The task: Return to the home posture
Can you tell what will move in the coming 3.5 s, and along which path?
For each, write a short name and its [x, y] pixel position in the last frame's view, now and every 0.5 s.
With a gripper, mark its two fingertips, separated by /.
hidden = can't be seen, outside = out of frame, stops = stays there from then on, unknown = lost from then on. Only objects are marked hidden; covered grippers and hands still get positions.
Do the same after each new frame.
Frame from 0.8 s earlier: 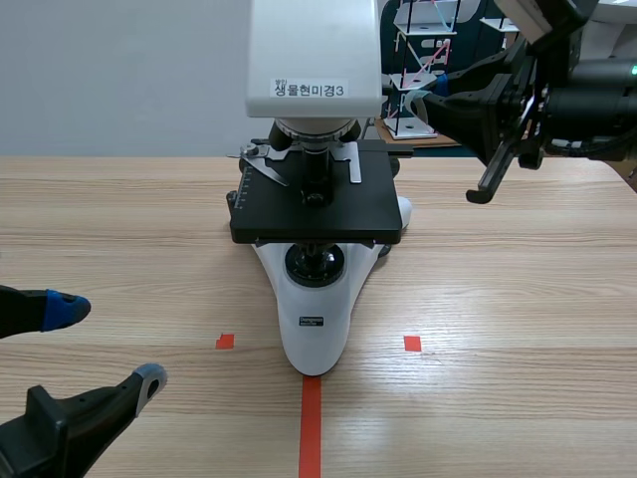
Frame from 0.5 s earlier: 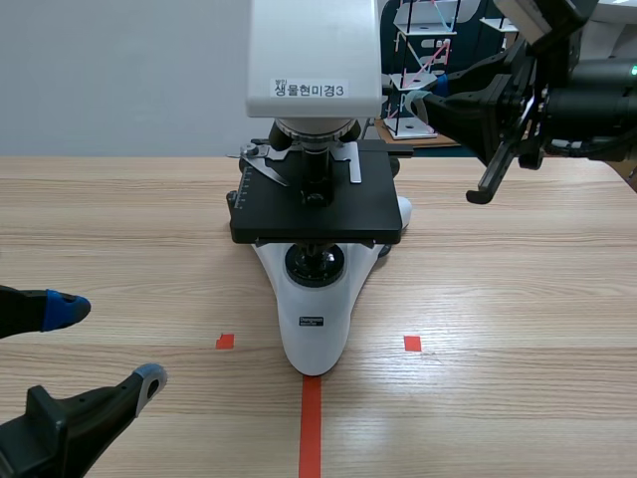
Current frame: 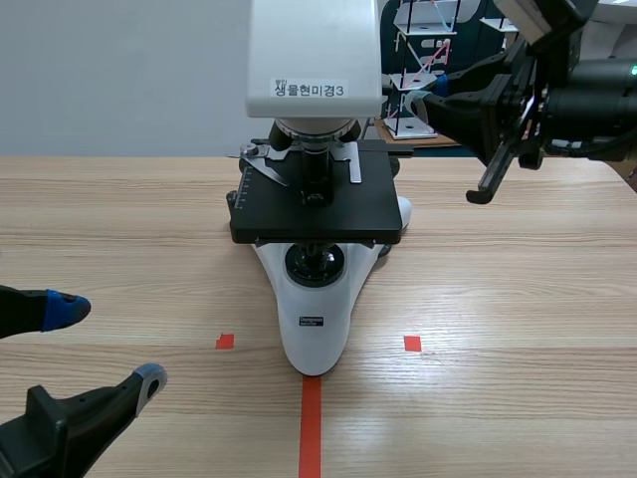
robot's right gripper: [423, 100]/[423, 100] [465, 99]/[469, 96] [560, 226]/outside [509, 297]/[600, 241] [506, 304]/[595, 250] stops

